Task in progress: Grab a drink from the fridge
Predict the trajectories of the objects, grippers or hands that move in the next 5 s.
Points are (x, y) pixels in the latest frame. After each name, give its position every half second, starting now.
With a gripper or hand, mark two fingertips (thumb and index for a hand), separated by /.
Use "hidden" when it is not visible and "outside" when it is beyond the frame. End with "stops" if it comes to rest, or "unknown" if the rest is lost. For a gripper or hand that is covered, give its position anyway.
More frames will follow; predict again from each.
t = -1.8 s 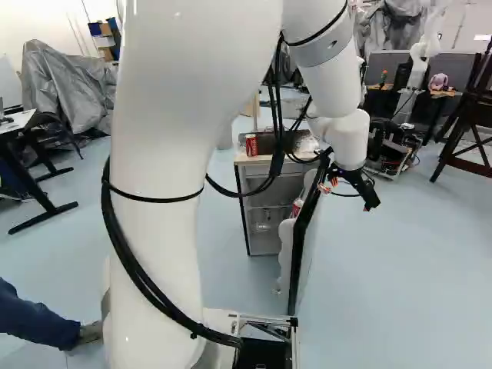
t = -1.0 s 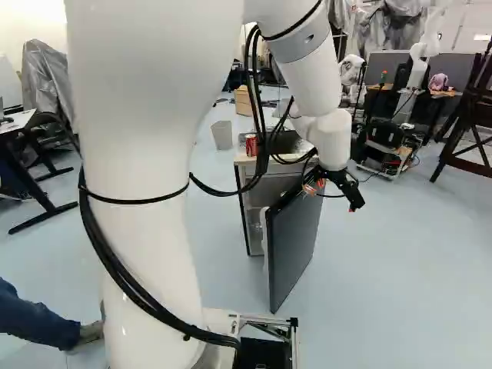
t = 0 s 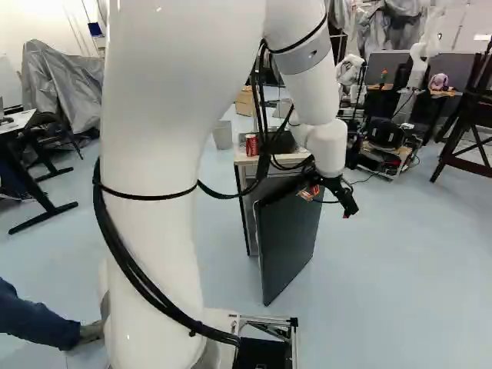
black mini fridge door: (288, 231) (288, 231) (288, 230) (287, 228) (285, 227) (283, 225) (282, 222) (281, 220) (281, 217) (281, 215) (281, 213)
robot gripper: (346, 218)/(341, 201) (341, 218)/(335, 201) (336, 217)/(330, 201) (331, 216)/(325, 200) (325, 213)/(319, 198) (319, 211)/(313, 196) (313, 208)/(307, 193) (307, 205)/(301, 190) (301, 202)/(295, 188) (295, 199)/(289, 185) (289, 196)/(284, 182)

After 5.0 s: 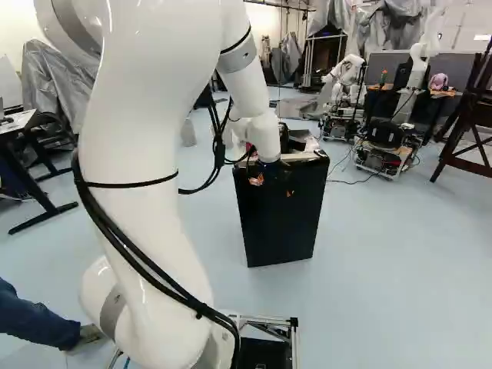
robot gripper: (289, 196)/(284, 182) (284, 194)/(279, 180) (279, 191)/(274, 177) (275, 189)/(270, 175) (274, 189)/(268, 175) (274, 194)/(268, 180) (279, 187)/(270, 175) (279, 173)/(268, 164) (275, 157)/(261, 150) (270, 141)/(254, 135) (267, 135)/(248, 133)

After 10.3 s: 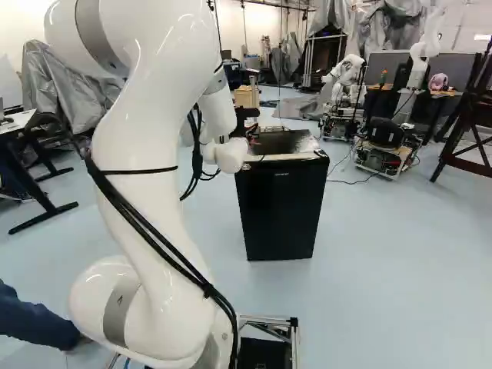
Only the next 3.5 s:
red soda can: (250, 138) (249, 138) (246, 140) (242, 146) (236, 159) (229, 174) (226, 182) (225, 186)
robot gripper: (258, 132)/(245, 131) (257, 131)/(244, 131) (254, 133)/(242, 132) (250, 139)/(237, 138) (245, 151)/(231, 149) (239, 165)/(224, 163) (237, 174)/(221, 171) (236, 177)/(221, 175)
human hand: outside outside outside (9, 251)/(1, 253) outside outside outside (21, 132)/(21, 150)

